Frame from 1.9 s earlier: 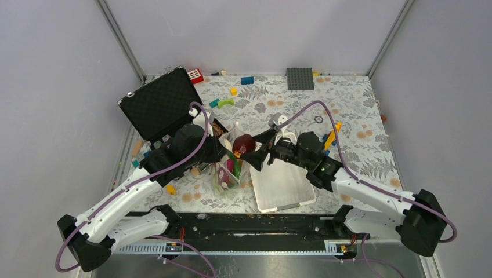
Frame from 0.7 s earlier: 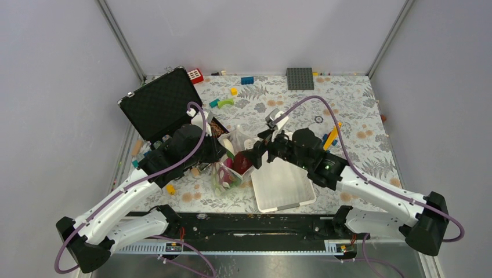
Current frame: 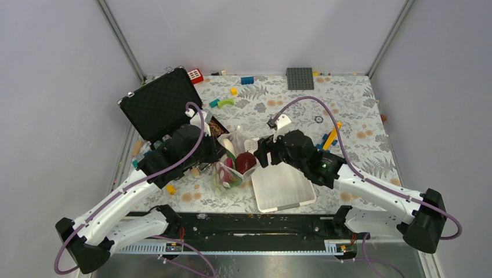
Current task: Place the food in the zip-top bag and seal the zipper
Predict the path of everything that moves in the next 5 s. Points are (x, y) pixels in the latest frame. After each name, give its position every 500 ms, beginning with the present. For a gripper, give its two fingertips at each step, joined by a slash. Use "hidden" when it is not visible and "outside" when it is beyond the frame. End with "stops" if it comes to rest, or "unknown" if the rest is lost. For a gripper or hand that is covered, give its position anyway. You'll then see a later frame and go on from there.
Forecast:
dark red toy fruit: (245, 162) (245, 163) (241, 164) (239, 171) (236, 173) (233, 168) (233, 168) (234, 167) (236, 170) (235, 174) (233, 178)
robot's left gripper: (226, 150)/(226, 150) (227, 150)/(227, 150) (228, 152)/(234, 152) (231, 156)/(244, 160) (230, 156)/(246, 161) (209, 150)/(232, 153) (207, 171)/(224, 169) (218, 157)/(219, 157) (225, 148)/(225, 148) (224, 153)/(224, 153) (224, 156)/(224, 156)
robot's right gripper: (254, 153)/(270, 144) (255, 150)/(256, 149) (248, 148)/(248, 148) (238, 141)/(238, 141) (242, 137)/(242, 137) (244, 134)/(244, 134) (240, 134)/(240, 134) (244, 145)/(244, 145) (245, 173)/(257, 157) (268, 170)/(273, 144) (261, 164)/(257, 139)

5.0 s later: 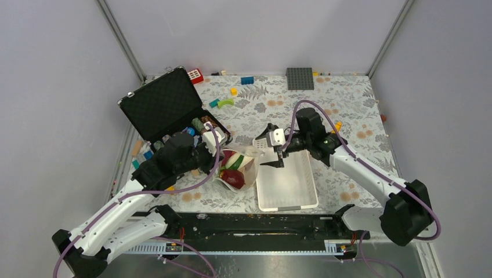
dark red toy fruit: (233, 178) (233, 178) (232, 177) (240, 177) (238, 177) (232, 177) (236, 182) (234, 181) (234, 194) stops
clear zip-top bag of toy food: (237, 168) (236, 167) (235, 165) (242, 165) (244, 167) (241, 169) (245, 172) (245, 173) (245, 184) stops
white plastic basket: (285, 174) (286, 173) (287, 173) (290, 174) (299, 176) stops
robot's left gripper: (224, 156)/(224, 156) (224, 157)/(225, 157) (211, 139)/(229, 156) (220, 119)/(237, 141) (243, 130)/(254, 154) (251, 138)/(260, 160) (248, 153)/(254, 168) (250, 164)/(250, 165) (246, 174)/(246, 174) (243, 166)/(246, 179) (247, 136)/(257, 160)
robot's right gripper: (260, 164)/(255, 140) (252, 154)/(251, 149) (250, 151)/(250, 150) (259, 150)/(260, 149) (253, 151)/(254, 150) (254, 152)/(254, 151) (260, 154)/(261, 152) (263, 161)/(266, 147) (260, 167)/(259, 151) (258, 160)/(258, 160) (259, 157)/(259, 157)

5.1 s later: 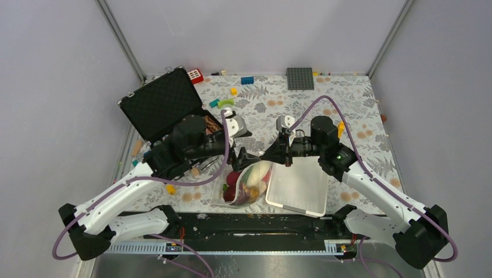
dark red toy fruit: (232, 193) (234, 193) (234, 193) (235, 193) (237, 194) (236, 198) (236, 200) (235, 199) (235, 196) (233, 190) (231, 183)
clear zip-top bag of toy food: (244, 184) (244, 183) (244, 183) (246, 182) (248, 181) (247, 185) (245, 189) (245, 189) (246, 185) (246, 178) (245, 172)
robot's left gripper: (252, 135)/(261, 158) (262, 146)/(265, 157) (264, 150)/(265, 155) (264, 150)/(264, 151) (260, 150)/(260, 151) (256, 163)/(256, 164) (256, 163)/(257, 164) (255, 163)/(256, 165) (254, 157)/(255, 159) (251, 156)/(252, 157) (240, 163)/(241, 163)
robot's right gripper: (259, 157)/(259, 157) (259, 157)/(259, 157) (259, 157)/(259, 157) (261, 151)/(261, 151) (262, 152)/(262, 152) (262, 166)/(262, 154) (259, 170)/(257, 158) (254, 166)/(254, 166) (255, 159)/(255, 159) (258, 155)/(258, 155) (262, 146)/(262, 146)

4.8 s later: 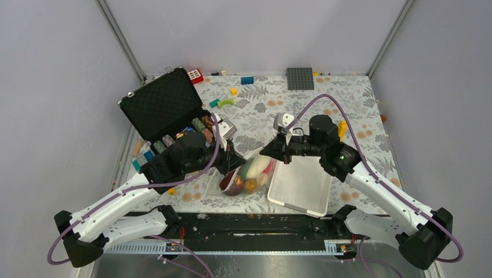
dark red toy fruit: (231, 184) (231, 179) (232, 177) (234, 175) (238, 171) (233, 159) (234, 142) (242, 118) (246, 109) stops
clear zip-top bag of toy food: (244, 174) (247, 169) (247, 167) (249, 165) (251, 162) (249, 154) (250, 144) (256, 131) (259, 125) stops
robot's left gripper: (245, 159)/(246, 160) (232, 166)/(234, 167) (230, 167)/(231, 168) (225, 171)/(226, 172) (217, 182)/(218, 182) (212, 168)/(213, 168) (211, 141)/(212, 141) (221, 107)/(224, 106) (210, 98)/(231, 93) (167, 134)/(189, 121) (165, 148)/(186, 134)
robot's right gripper: (260, 151)/(260, 151) (265, 141)/(265, 141) (268, 138)/(268, 138) (269, 135)/(269, 135) (270, 130)/(270, 130) (270, 126)/(270, 126) (276, 121)/(276, 121) (284, 105)/(285, 105) (285, 96)/(306, 95) (316, 106)/(341, 111) (327, 129)/(351, 135)

